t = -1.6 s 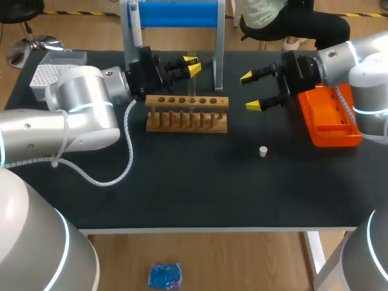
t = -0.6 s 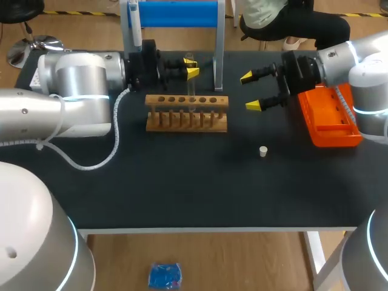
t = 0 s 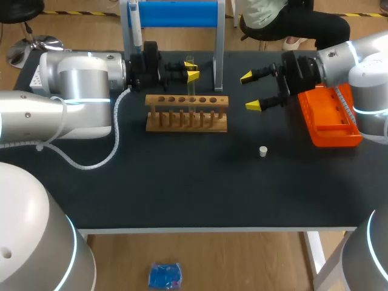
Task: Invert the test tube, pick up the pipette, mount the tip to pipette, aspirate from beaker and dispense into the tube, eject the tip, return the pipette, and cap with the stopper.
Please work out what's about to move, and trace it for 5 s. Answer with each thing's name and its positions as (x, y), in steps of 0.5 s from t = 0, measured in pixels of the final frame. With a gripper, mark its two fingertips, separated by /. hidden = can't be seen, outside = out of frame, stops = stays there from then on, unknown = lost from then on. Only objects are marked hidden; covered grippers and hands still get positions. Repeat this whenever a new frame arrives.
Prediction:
robot's left gripper: (197, 68)/(199, 72) (197, 72)/(198, 76) (196, 74)/(197, 78) (197, 73)/(198, 77) (197, 75)/(199, 79) (197, 72)/(200, 81) (191, 65)/(197, 84) (166, 61)/(176, 80) (143, 66)/(159, 85) (128, 70)/(146, 86) (83, 76)/(107, 87)

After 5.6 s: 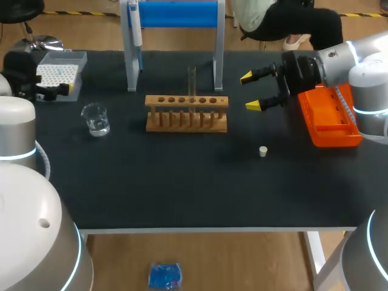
robot's left gripper: (42, 78)/(68, 85) (42, 70)/(70, 74) (45, 69)/(73, 69) (51, 69)/(71, 69) (55, 69)/(68, 69) (53, 65)/(65, 65) (51, 65)/(62, 65) (53, 67)/(63, 67) stops

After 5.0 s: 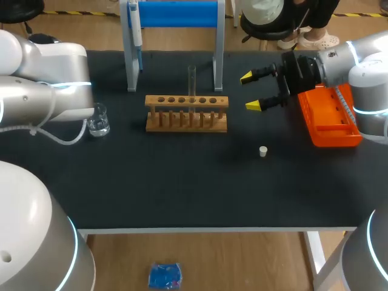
robot's left gripper: (55, 70)/(62, 69) (55, 70)/(62, 69) (54, 69)/(62, 69) (57, 68)/(63, 68) (58, 69)/(60, 69) (58, 68)/(60, 68) (57, 64)/(59, 64) (55, 57)/(57, 57) (56, 45)/(58, 45) (84, 39)/(86, 40) (134, 56)/(136, 58)

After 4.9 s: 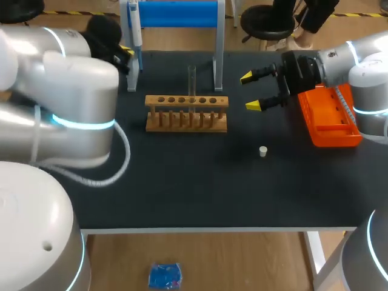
blue pipette tip: hidden (152, 90) (164, 92) (170, 91) (175, 90) (177, 90) stops
robot's left gripper: (128, 51)/(129, 52) (154, 80)/(155, 82) (169, 84)/(170, 86) (172, 83)/(173, 85) (181, 82)/(182, 84) (184, 80)/(185, 82) (187, 76)/(187, 78) (186, 80)/(187, 82) stops
robot's right gripper: (244, 106)/(239, 84) (244, 106)/(239, 84) (244, 106)/(239, 84) (244, 106)/(239, 84) (244, 106)/(239, 84) (244, 106)/(239, 84) (244, 106)/(239, 84) (244, 106)/(239, 84) (244, 107)/(238, 84) (255, 108)/(247, 84) (233, 115)/(226, 89)

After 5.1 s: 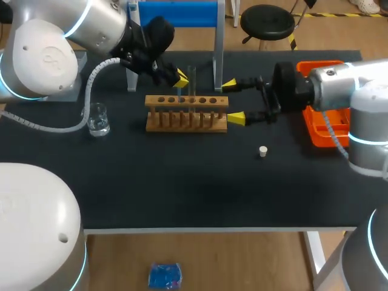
blue pipette tip: (179, 92) (179, 92) (179, 92) (179, 92) (179, 92) (179, 92) (180, 92) (188, 93) (230, 92) (269, 96) (286, 101)
robot's left gripper: (186, 81)/(187, 83) (186, 81)/(187, 83) (186, 81)/(186, 83) (186, 81)/(186, 83) (186, 81)/(186, 83) (186, 81)/(186, 83) (186, 81)/(186, 83) (184, 76)/(188, 88) (182, 70)/(190, 94) stops
robot's right gripper: (226, 116)/(220, 91) (197, 113)/(192, 89) (177, 107)/(174, 84) (172, 103)/(170, 87) (169, 100)/(167, 88) (168, 95)/(167, 91) (168, 93)/(168, 92) (172, 94)/(172, 93) (216, 94)/(216, 92) (261, 98)/(260, 97) (275, 104)/(274, 103)

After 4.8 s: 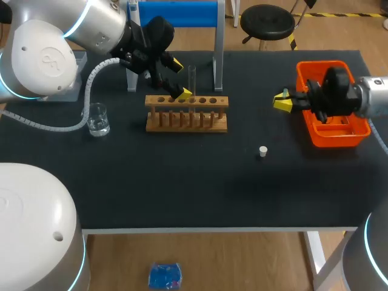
robot's left gripper: (182, 70)/(190, 94) (182, 70)/(190, 94) (182, 70)/(190, 94) (138, 54)/(154, 71) (106, 34)/(131, 45) (110, 30)/(139, 36) (113, 29)/(143, 32) (120, 26)/(150, 29) (122, 22)/(151, 23) (122, 18)/(151, 19) (125, 15)/(154, 16)

